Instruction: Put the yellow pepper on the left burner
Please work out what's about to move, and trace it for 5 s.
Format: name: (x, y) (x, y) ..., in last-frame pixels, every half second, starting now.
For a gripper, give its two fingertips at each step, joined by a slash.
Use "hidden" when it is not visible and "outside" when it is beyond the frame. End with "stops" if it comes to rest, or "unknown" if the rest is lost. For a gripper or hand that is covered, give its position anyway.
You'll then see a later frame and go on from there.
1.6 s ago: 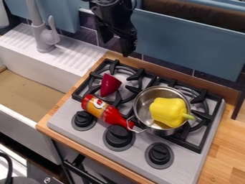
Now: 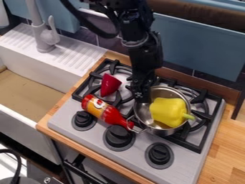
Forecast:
yellow bell pepper: (169, 112) (169, 112) (169, 112) (170, 110) (171, 107) (173, 104) (168, 94) (153, 73) (138, 51) (132, 50) (134, 59)
black robot gripper: (143, 102)/(151, 83) (147, 107)/(156, 88) (151, 114)/(161, 94) (154, 116)/(164, 96) (155, 114)/(164, 96) (156, 112)/(165, 95) (152, 104)/(159, 87) (139, 85)/(144, 67) (126, 65)/(129, 47) (122, 64)/(125, 46) (126, 71)/(129, 55)

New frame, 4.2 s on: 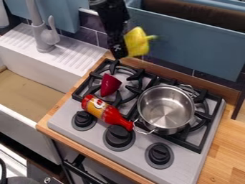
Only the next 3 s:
yellow bell pepper: (132, 43) (132, 55) (136, 61) (133, 68) (133, 71) stops
black robot gripper: (121, 58)/(123, 40) (123, 68)/(126, 50) (127, 73)/(132, 57) (124, 77)/(131, 60) (127, 73)/(128, 55) (128, 63)/(121, 46) (125, 51)/(106, 35)

